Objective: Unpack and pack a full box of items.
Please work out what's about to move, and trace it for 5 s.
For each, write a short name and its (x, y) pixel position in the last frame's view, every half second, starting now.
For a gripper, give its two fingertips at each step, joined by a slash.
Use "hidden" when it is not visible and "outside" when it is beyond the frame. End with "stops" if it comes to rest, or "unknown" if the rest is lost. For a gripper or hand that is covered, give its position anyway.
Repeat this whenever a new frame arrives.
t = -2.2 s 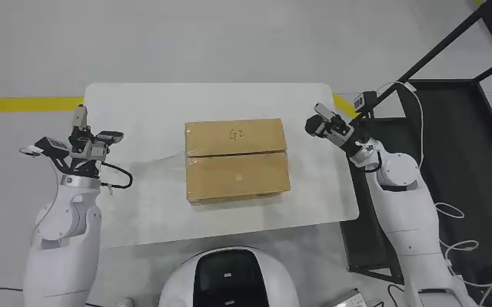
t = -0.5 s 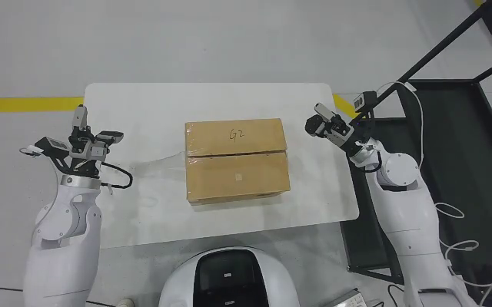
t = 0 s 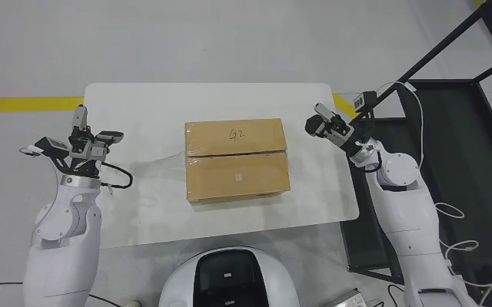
robot's right gripper: (318, 105)/(306, 120) (316, 107)/(305, 122) (300, 146)/(297, 154) (299, 147)/(296, 155) (290, 149)/(294, 155) (285, 154)/(287, 159) (283, 158)/(281, 162) (285, 160)/(280, 167) (283, 173)/(276, 173) (276, 211)/(270, 196) (269, 237)/(268, 218)

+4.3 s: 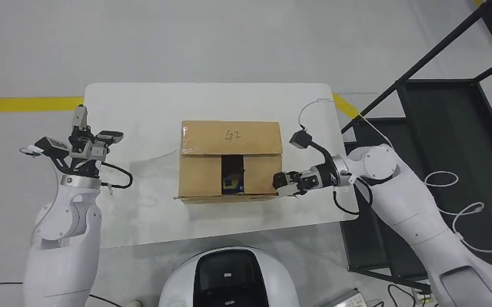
brown cardboard box: (230, 162) (230, 164) (231, 166) (231, 168) (234, 177) stops
robot's left gripper: (115, 127)/(79, 107) (115, 127)/(79, 107) (115, 127)/(79, 107) (115, 127)/(79, 107) (115, 127)/(79, 107) (137, 139)/(109, 118) (172, 165)/(155, 143) (173, 176)/(163, 156) (176, 177)/(165, 155) (184, 168)/(175, 141) (188, 147)/(176, 118)
robot's right gripper: (279, 195)/(272, 185) (271, 231)/(268, 212) (263, 239)/(265, 219) (256, 224)/(267, 207) (273, 214)/(266, 203) (306, 168)/(283, 177) stops

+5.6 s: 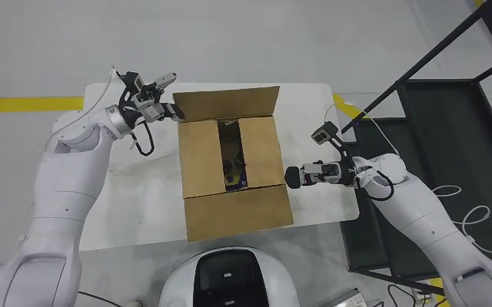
robot's left gripper: (186, 110)/(173, 74) (186, 110)/(177, 74) (188, 100)/(180, 63) (178, 104)/(187, 70) (171, 117)/(191, 90) (163, 96)/(157, 61) (157, 120)/(143, 96) (155, 129)/(138, 109) (166, 136)/(161, 129) (163, 131)/(152, 121) (151, 114)/(126, 101)
robot's right gripper: (306, 168)/(283, 178) (306, 168)/(283, 178) (306, 168)/(283, 178) (306, 168)/(283, 178) (306, 168)/(283, 178) (295, 171)/(275, 181) (240, 165)/(249, 170) (231, 166)/(245, 172) (222, 163)/(237, 172) (206, 169)/(227, 177) (193, 173)/(205, 177)

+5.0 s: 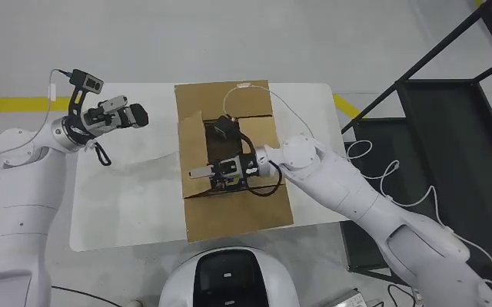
brown cardboard box: (231, 160) (225, 160) (220, 160) stops
robot's left gripper: (150, 113)/(122, 100) (146, 118)/(104, 106) (154, 148)/(141, 133) (158, 160)/(156, 143) (159, 143)/(154, 125) (182, 128)/(175, 111) (220, 131)/(239, 119) (223, 134)/(245, 122) (231, 137)/(252, 124) (240, 138)/(260, 125) (252, 124)/(266, 109)
robot's right gripper: (191, 174)/(202, 177) (143, 199)/(166, 193) (153, 189)/(173, 185) (213, 162)/(220, 161) (234, 164)/(237, 164) (260, 158)/(258, 161) (267, 161)/(264, 164) (263, 160)/(263, 165) (259, 177)/(264, 177) (261, 188)/(264, 186) (242, 200)/(249, 196)

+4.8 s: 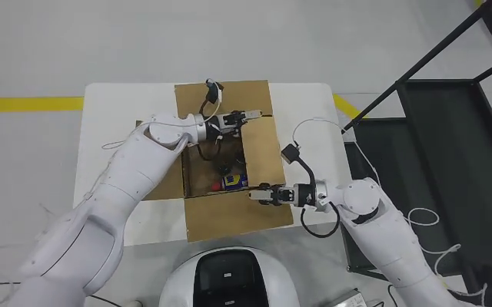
brown cardboard box: (220, 160) (220, 160) (222, 160) (230, 157) (228, 158) (220, 160) stops
robot's left gripper: (243, 127)/(261, 113) (263, 124)/(276, 108) (257, 127)/(266, 113) (229, 135)/(228, 130) (187, 140)/(181, 138) (150, 127)/(139, 119) (133, 124)/(117, 113) (124, 123)/(104, 111) (109, 119)/(83, 108) stops
robot's right gripper: (251, 195)/(256, 193) (235, 197)/(246, 192) (268, 160)/(270, 164) (296, 131)/(297, 145) (285, 131)/(296, 148) (270, 149)/(289, 163) (263, 155)/(282, 167) (258, 148)/(280, 151) (226, 161)/(260, 151) stops

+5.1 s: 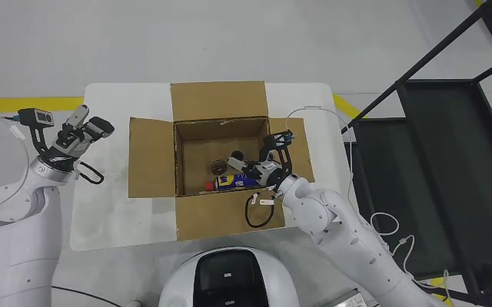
robot's right gripper: (226, 161)/(260, 151) (226, 161)/(260, 151) (227, 161)/(260, 150) (214, 157)/(248, 144) (214, 157)/(248, 144) (214, 157)/(248, 144) (214, 157)/(248, 144) (209, 177)/(239, 151) (217, 172)/(245, 145) (221, 178)/(245, 147) (223, 172)/(247, 146)

